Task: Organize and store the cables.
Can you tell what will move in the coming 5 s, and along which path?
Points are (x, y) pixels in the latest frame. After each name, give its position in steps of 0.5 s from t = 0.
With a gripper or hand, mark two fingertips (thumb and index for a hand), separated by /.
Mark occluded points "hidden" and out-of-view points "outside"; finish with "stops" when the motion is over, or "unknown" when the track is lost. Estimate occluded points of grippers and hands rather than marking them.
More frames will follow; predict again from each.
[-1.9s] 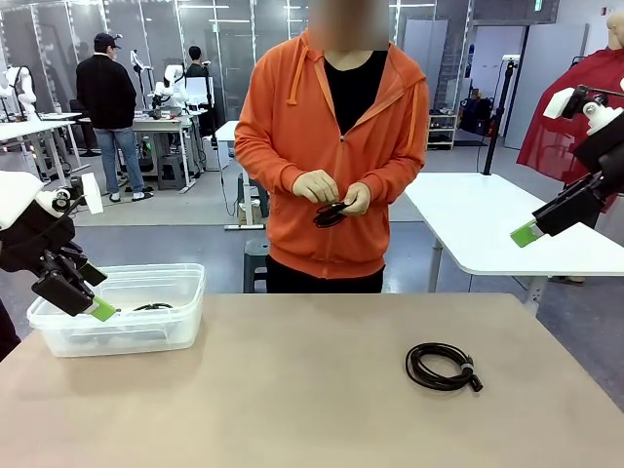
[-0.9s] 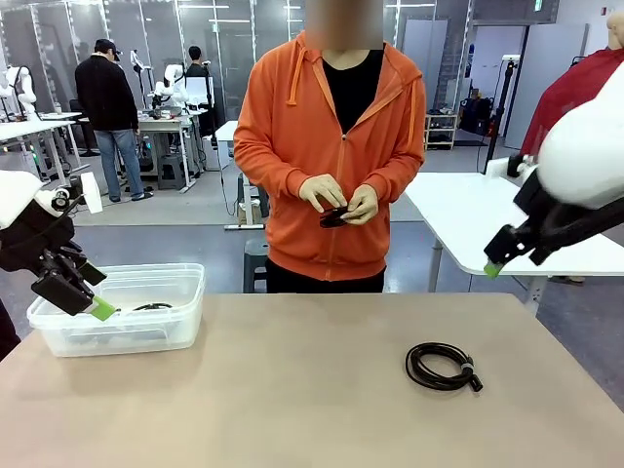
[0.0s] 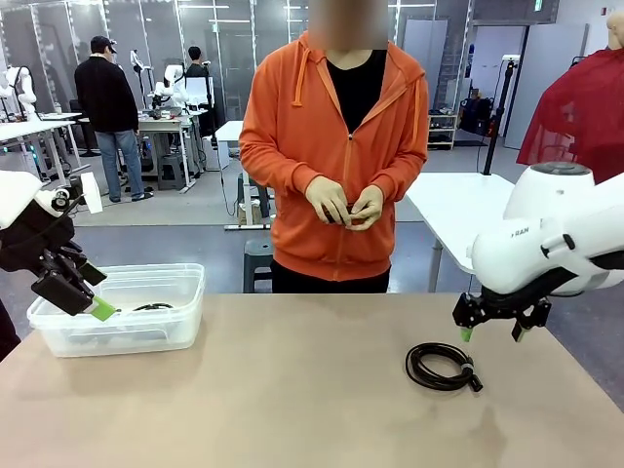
coiled black cable: (442, 367) (442, 367) (442, 367) (442, 367) (446, 362) (440, 352) (415, 320) (373, 328) (335, 343) (296, 359) (282, 368)
coiled black cable: (343, 214) (341, 211) (338, 212) (336, 212) (335, 212) (336, 208) (336, 197) (335, 194) (335, 191) (335, 188) (339, 181)
hand on the left: (328, 222)/(349, 223) (326, 215)/(347, 214) (322, 215)/(343, 214) (328, 214)/(345, 211) (328, 215)/(342, 208) (329, 209)/(341, 203) (329, 198)/(340, 185) (329, 194)/(338, 181) (327, 194)/(339, 180) (325, 193)/(339, 179) (327, 186)/(341, 171)
hand on the right: (353, 212)/(349, 217) (352, 208)/(347, 214) (350, 210)/(344, 217) (347, 208)/(342, 216) (345, 206)/(341, 214) (344, 194)/(341, 203) (343, 182)/(337, 189) (342, 181)/(337, 188) (342, 180)/(337, 187) (342, 179)/(337, 186) (346, 173)/(340, 180)
robot's right gripper: (513, 340)/(465, 338) (506, 363)/(459, 359) (497, 372)/(456, 367) (475, 375)/(465, 373) (474, 373)/(466, 372) (475, 361)/(466, 360) (449, 317)/(440, 317) (393, 330)/(384, 329) (330, 346)/(322, 346) (309, 366)/(301, 366) (323, 369)/(295, 368)

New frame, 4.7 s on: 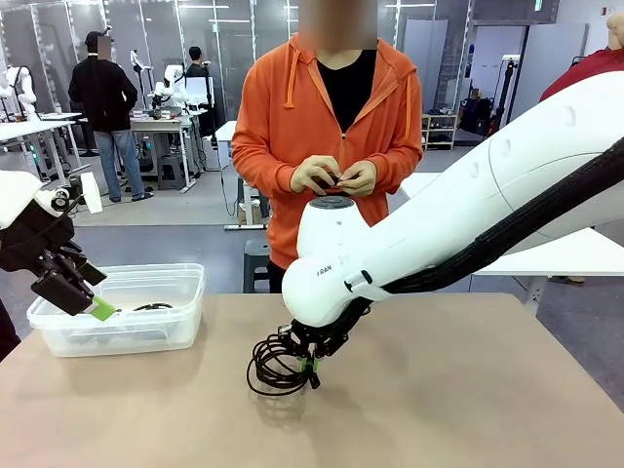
coiled black cable: (281, 365) (282, 370) (283, 375) stops
coiled black cable: (335, 186) (341, 178) (347, 169) (350, 167) (352, 170) (354, 172) (362, 173) (371, 175) (384, 170) (395, 174) (413, 203)
hand on the left: (325, 193)/(339, 178) (329, 182)/(343, 165) (334, 170)/(346, 152) (339, 167)/(350, 150) (345, 170)/(355, 156) (351, 173)/(361, 161) (359, 175)/(367, 162) (368, 176)/(374, 162) (381, 167)/(386, 153) (396, 174)/(396, 160) (369, 215)/(364, 209)
hand on the right: (342, 178)/(336, 185) (348, 169)/(343, 176) (354, 160)/(349, 167) (358, 157)/(355, 165) (360, 159)/(359, 168) (361, 161)/(363, 171) (367, 161)/(370, 171) (374, 160)/(377, 170) (387, 152)/(388, 162) (398, 151)/(396, 162) (417, 189)/(421, 197)
robot's left gripper: (108, 314)/(103, 281) (108, 314)/(103, 281) (108, 314)/(103, 281) (108, 314)/(103, 281) (108, 314)/(102, 281) (108, 314)/(102, 281) (108, 314)/(102, 281) (106, 313)/(98, 281) (96, 324)/(88, 290) stops
robot's right gripper: (311, 369)/(303, 368) (329, 366)/(287, 365) (336, 345)/(292, 343) (376, 309)/(331, 309) (456, 269)/(418, 274) (512, 262)/(483, 273) (529, 274)/(509, 287) stops

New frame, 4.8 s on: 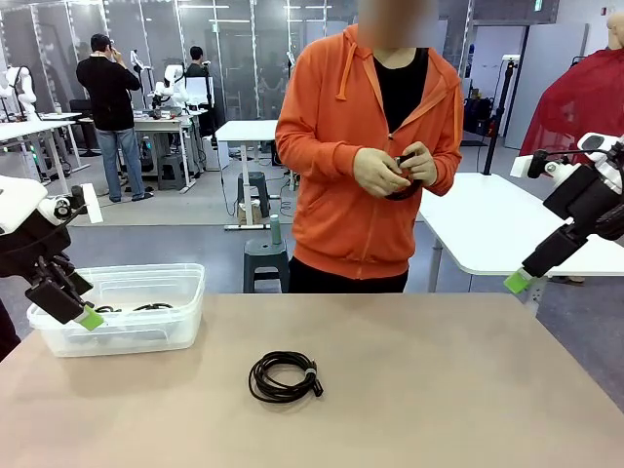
coiled black cable: (402, 178) (430, 241) (449, 321) (447, 337) (452, 355) (460, 372) stops
hand on the left: (407, 184)/(401, 171) (312, 260)/(310, 267) (296, 241)/(293, 248) (285, 248)/(282, 254) (276, 253)/(273, 260) (271, 263)/(268, 271) (266, 286)/(262, 293) (270, 291)/(266, 300) (264, 280)/(261, 290) (255, 279)/(253, 288) (245, 284)/(242, 293)
hand on the right: (404, 153)/(401, 165) (437, 242)/(450, 246) (469, 311)/(457, 320) (440, 317)/(478, 329) (429, 337)/(474, 354) (423, 340)/(458, 357) (388, 275)/(391, 282) (392, 262)/(394, 270) (390, 275)/(392, 282) (380, 282)/(382, 289) (362, 286)/(365, 292)
robot's left gripper: (96, 325)/(88, 292) (104, 323)/(97, 289) (201, 294)/(191, 263) (255, 310)/(240, 280) (286, 313)/(265, 285) (308, 313)/(279, 291) (322, 321)/(290, 301) (322, 321)/(289, 302) (336, 337)/(291, 331) (339, 344)/(293, 348) (337, 357)/(292, 360)

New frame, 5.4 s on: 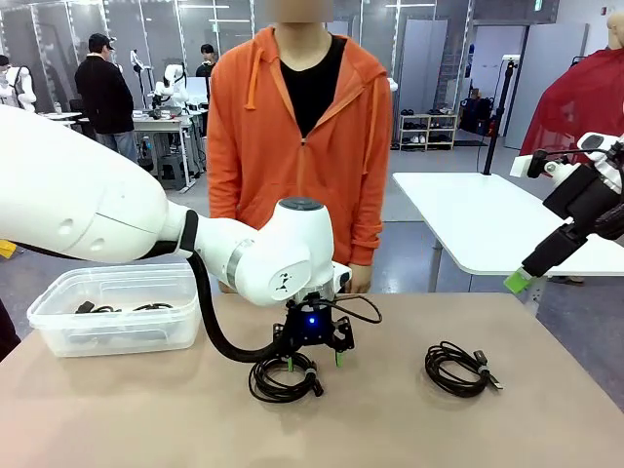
coiled black cable: (284, 377) (284, 377) (286, 378) (283, 368) (274, 338) (269, 331) (255, 315) (201, 286) (117, 265) (81, 256) (101, 263)
hand on the left: (237, 289)/(234, 296) (227, 287)/(224, 295) (244, 287)/(240, 294) (254, 287)/(250, 294) stops
hand on the right: (348, 289)/(351, 295) (341, 286)/(344, 294) (350, 286)/(353, 293) (357, 287)/(361, 294) stops
robot's left gripper: (338, 364)/(294, 367) (332, 378)/(304, 380) (325, 379)/(306, 380) (319, 379)/(311, 379) (312, 344)/(303, 343) (303, 330)/(295, 329) (304, 329)/(295, 328) (250, 293)/(242, 291) (147, 274)/(141, 271) (114, 269)/(107, 267) (140, 266)/(134, 265)

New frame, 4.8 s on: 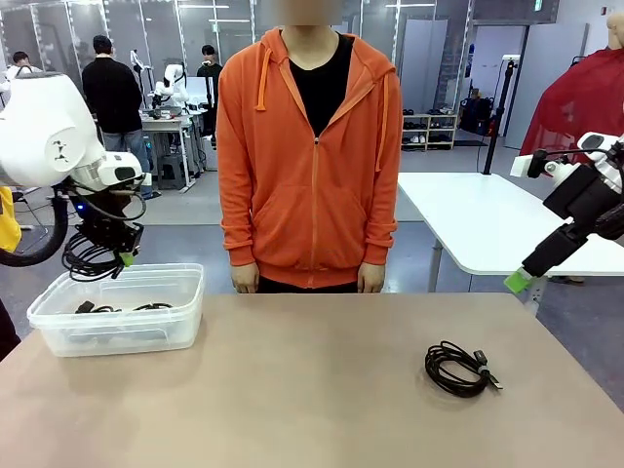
coiled black cable: (93, 256) (113, 273) (130, 292) (141, 304) (145, 306) stops
robot's left gripper: (129, 265)/(122, 263) (154, 278)/(148, 277) (162, 300)/(156, 299) (171, 306)/(161, 306) (174, 300)/(158, 300) (179, 295)/(153, 295) (182, 291)/(144, 291) (176, 289)/(137, 289) (177, 290)/(137, 290) (177, 290)/(137, 290) (178, 275)/(142, 272)

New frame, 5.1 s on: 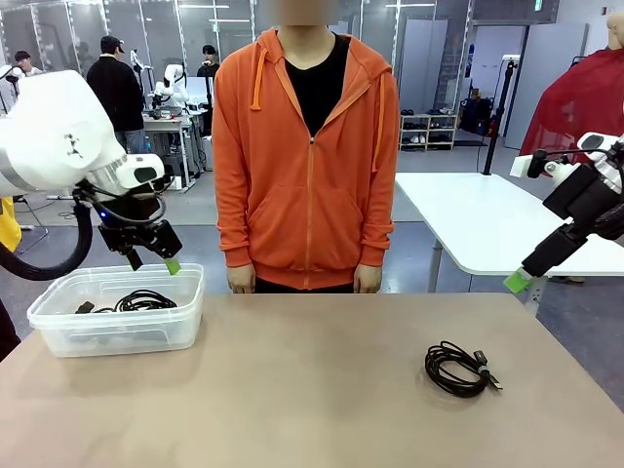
robot's left gripper: (175, 272)/(141, 268) (141, 268)/(118, 252) (104, 278)/(83, 258) stops
robot's right gripper: (529, 274)/(509, 287) (529, 274)/(509, 287) (529, 274)/(509, 287) (539, 277)/(508, 287) (546, 282)/(502, 288) (539, 288)/(494, 292) (520, 318)/(476, 321) (521, 331)/(476, 331) (516, 349)/(471, 348) (512, 366)/(468, 365) (502, 377)/(469, 376)

